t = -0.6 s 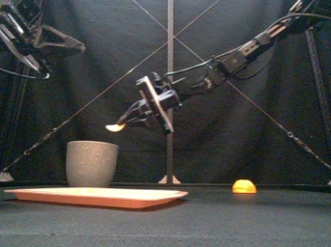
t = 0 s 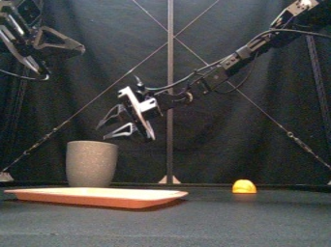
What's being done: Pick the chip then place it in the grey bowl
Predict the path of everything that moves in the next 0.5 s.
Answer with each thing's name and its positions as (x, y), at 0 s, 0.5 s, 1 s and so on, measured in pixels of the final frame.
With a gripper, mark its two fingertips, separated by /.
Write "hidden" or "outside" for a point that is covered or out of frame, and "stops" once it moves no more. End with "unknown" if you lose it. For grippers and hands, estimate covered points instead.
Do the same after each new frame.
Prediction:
right gripper: (96, 129)/(103, 138) (137, 97)/(140, 108)

